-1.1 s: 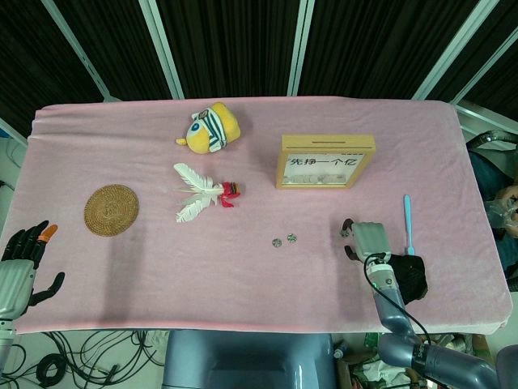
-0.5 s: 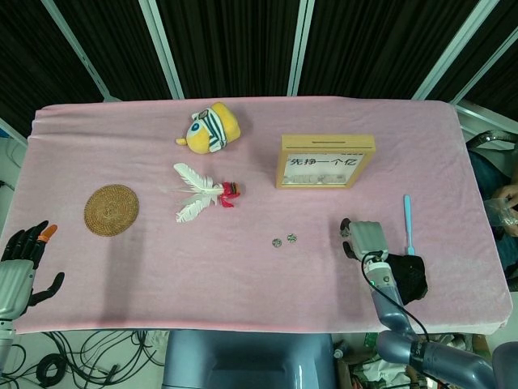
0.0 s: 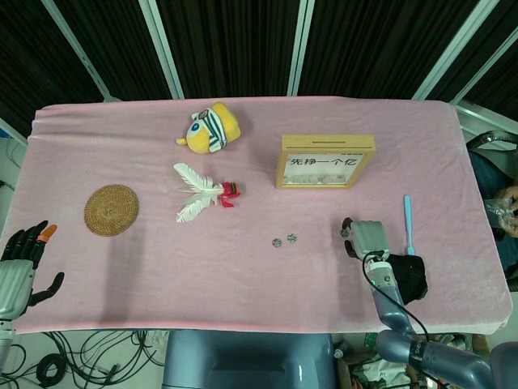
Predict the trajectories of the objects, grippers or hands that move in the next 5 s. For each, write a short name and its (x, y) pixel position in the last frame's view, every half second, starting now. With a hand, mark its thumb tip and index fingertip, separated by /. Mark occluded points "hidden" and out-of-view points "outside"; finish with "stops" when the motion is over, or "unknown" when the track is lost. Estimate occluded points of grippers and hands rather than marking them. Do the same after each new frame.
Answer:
silver coin: (345, 233) (345, 233) (345, 233) (345, 233) (345, 233) (345, 233) (345, 233) (345, 233) (344, 235) (341, 233) (337, 213)
right robot hand: (346, 241)/(344, 227) (347, 241)/(346, 228) (347, 242)/(345, 229) (346, 242)/(343, 229) (346, 242)/(343, 229) (346, 241)/(343, 229) (344, 237)/(343, 232) (344, 235)/(344, 231) (344, 237)/(344, 233) (341, 235)/(341, 231) (337, 214)/(336, 210)
person's left hand: (512, 220)/(505, 227) (512, 222)/(502, 229) (513, 223)/(507, 228) (510, 224)/(501, 227) (511, 224)/(503, 227) (512, 225)/(503, 227) (509, 225)/(499, 227) (507, 224)/(497, 226) (506, 219)/(498, 222) (505, 212)/(500, 217) (504, 213)/(499, 218)
person's right hand: (511, 207)/(497, 200) (503, 205)/(495, 199) (499, 203)/(487, 200) (500, 201)/(487, 198) (503, 200)/(491, 197) (505, 202)/(492, 198) (502, 203)/(489, 199) (500, 199)/(489, 196) (494, 192)/(484, 188) (485, 186)/(477, 180) (482, 187)/(476, 179)

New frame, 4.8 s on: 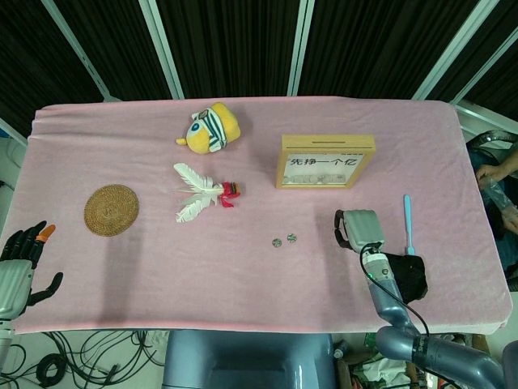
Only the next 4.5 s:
silver coin: (338, 229) (336, 187) (321, 140) (322, 135) (324, 137) (326, 139) (328, 141) hidden hidden hidden
right robot hand: (338, 231)/(337, 227) (335, 190)/(335, 185) (321, 143)/(321, 138) (321, 137)/(321, 132) (323, 139)/(323, 134) (325, 141)/(325, 137) (328, 143)/(328, 138) (331, 144)/(329, 138) (334, 148)/(331, 135) (347, 165)/(346, 128)
person's left hand: (506, 209)/(503, 215) (502, 218)/(494, 222) (499, 223)/(492, 229) stops

